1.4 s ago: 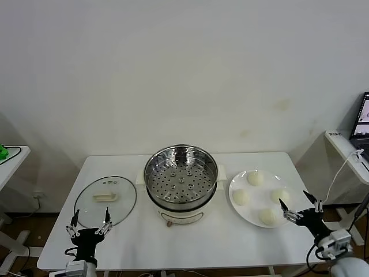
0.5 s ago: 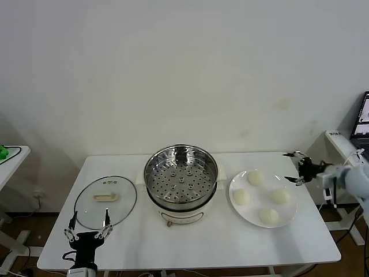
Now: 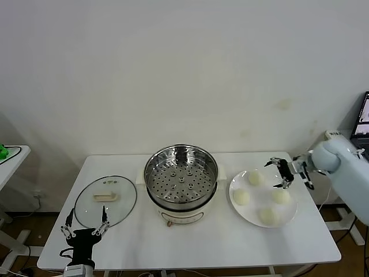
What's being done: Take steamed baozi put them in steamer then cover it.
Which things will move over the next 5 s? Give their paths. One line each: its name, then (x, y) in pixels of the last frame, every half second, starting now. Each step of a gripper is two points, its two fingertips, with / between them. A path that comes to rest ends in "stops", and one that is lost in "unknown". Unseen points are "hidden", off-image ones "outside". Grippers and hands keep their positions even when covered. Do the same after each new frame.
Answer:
white steamed baozi: (255, 178) (255, 178) (255, 178) (255, 178) (255, 178) (257, 175) (255, 154) (226, 132) (193, 136) (183, 151) (181, 158)
robot's left gripper: (73, 210)/(103, 207) (72, 207)/(101, 205) (71, 205)/(101, 203) (71, 206)/(101, 203) (70, 205)/(101, 202) (71, 206)/(101, 203) (70, 207)/(101, 204) (65, 209)/(95, 205) (57, 212)/(88, 207) (53, 214)/(85, 208) (52, 214)/(83, 207)
robot's right gripper: (265, 169)/(273, 188) (269, 168)/(276, 185) (261, 169)/(267, 186) (255, 172)/(261, 188) (254, 175)/(258, 187) (256, 170)/(260, 182) (252, 142)/(257, 155) (212, 119)/(220, 132) (178, 137)/(191, 148) (176, 152)/(190, 159) (173, 159)/(187, 164)

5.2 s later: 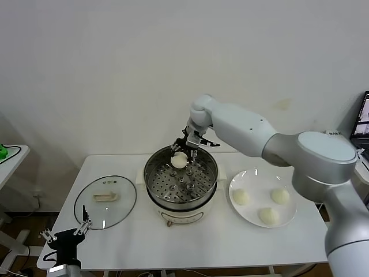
white steamed baozi: (242, 197) (242, 197) (242, 197) (242, 197) (242, 197) (242, 197) (242, 197) (242, 197) (239, 190) (234, 173) (228, 157)
robot's left gripper: (52, 213)/(83, 207) (53, 213)/(84, 206) (55, 213)/(86, 207) (64, 211)/(94, 205) (72, 210)/(101, 206) (75, 209)/(104, 205) (75, 210)/(104, 206) (74, 210)/(103, 206) (74, 210)/(103, 206) (75, 210)/(103, 206) (79, 208)/(107, 205)
robot's right gripper: (173, 159)/(187, 164) (170, 159)/(187, 165) (168, 146)/(187, 153) (196, 113)/(214, 126) (232, 147)/(245, 163) (240, 172)/(250, 190) (242, 185)/(250, 204) (240, 189)/(247, 207) (240, 193)/(245, 208) (239, 189)/(243, 200) (233, 152)/(236, 164)

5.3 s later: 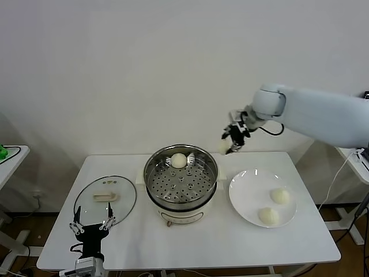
white steamed baozi: (225, 147) (188, 156) (169, 170) (161, 175) stops
robot's left gripper: (80, 208)/(108, 204) (75, 204)/(104, 200) (72, 201)/(101, 197) (72, 201)/(101, 197) (72, 201)/(101, 196) (73, 202)/(102, 197) (79, 205)/(107, 201) (83, 210)/(111, 207) (87, 213)/(115, 210) (91, 213)/(119, 211) (91, 214)/(118, 211)
robot's right gripper: (213, 142)/(218, 155) (181, 158)/(186, 171) (166, 169)/(169, 182) (159, 172)/(162, 185) (160, 171)/(163, 186) (164, 160)/(168, 180) (198, 131)/(207, 151) (233, 148)/(244, 167) (253, 181)/(264, 200) (265, 197)/(276, 217) (267, 203)/(277, 223)

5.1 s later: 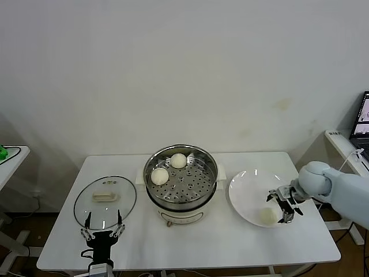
white steamed baozi: (269, 216) (269, 216) (268, 213) (266, 196) (244, 159) (206, 155) (184, 175) (177, 187) (177, 192) stops
robot's left gripper: (91, 214)/(118, 211) (91, 214)/(118, 211) (90, 214)/(117, 211) (89, 213)/(116, 211) (85, 215)/(112, 212) (79, 217)/(107, 213) (74, 218)/(102, 213) stops
robot's right gripper: (267, 204)/(276, 224) (265, 207)/(273, 227) (265, 211)/(270, 224) (265, 189)/(269, 200) (237, 149)/(243, 160) (194, 157)/(204, 167) (175, 177)/(187, 184) (170, 188)/(182, 193) (171, 194)/(184, 197) (169, 195)/(184, 199) (168, 171)/(189, 178)

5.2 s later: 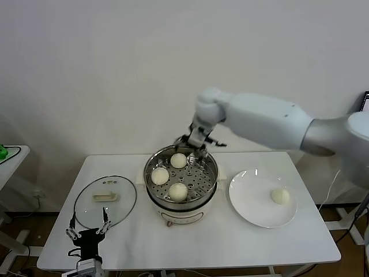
white steamed baozi: (280, 196) (280, 196) (280, 196) (280, 196) (280, 196) (280, 196) (279, 193) (264, 173) (230, 146) (204, 158) (198, 167)
robot's left gripper: (75, 214)/(103, 209) (79, 208)/(107, 205) (80, 208)/(107, 205) (79, 210)/(106, 207) (80, 211)/(107, 208) (79, 212)/(106, 208) (79, 211)/(106, 208) (80, 210)/(107, 206) (81, 207)/(109, 203) (80, 205)/(108, 201) (78, 205)/(106, 201)
robot's right gripper: (181, 150)/(201, 160) (239, 140)/(255, 155) (274, 175)/(287, 193) (281, 185)/(292, 203) (278, 187)/(287, 204) (276, 190)/(285, 207) (277, 191)/(284, 203) (264, 166)/(270, 178) (219, 139)/(226, 153) (201, 156)/(208, 170) (196, 163)/(201, 177)

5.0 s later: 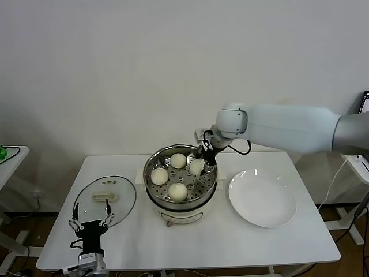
white steamed baozi: (198, 167) (197, 171) (197, 173) (196, 175) stops
robot's left gripper: (78, 205)/(106, 201) (77, 204)/(105, 200) (76, 203)/(104, 199) (76, 204)/(104, 199) (76, 204)/(104, 199) (76, 204)/(104, 200) (76, 204)/(104, 200) (73, 201)/(101, 198) (75, 201)/(102, 199) (74, 199)/(101, 199) (81, 194)/(105, 200)
robot's right gripper: (196, 163)/(201, 177) (196, 168)/(199, 182) (196, 170)/(199, 183) (195, 171)/(198, 184) (196, 168)/(200, 187) (193, 156)/(197, 175) (192, 142)/(195, 163) (193, 119)/(190, 141) (225, 99)/(210, 118) (290, 105)/(266, 116) (320, 163)/(296, 166)

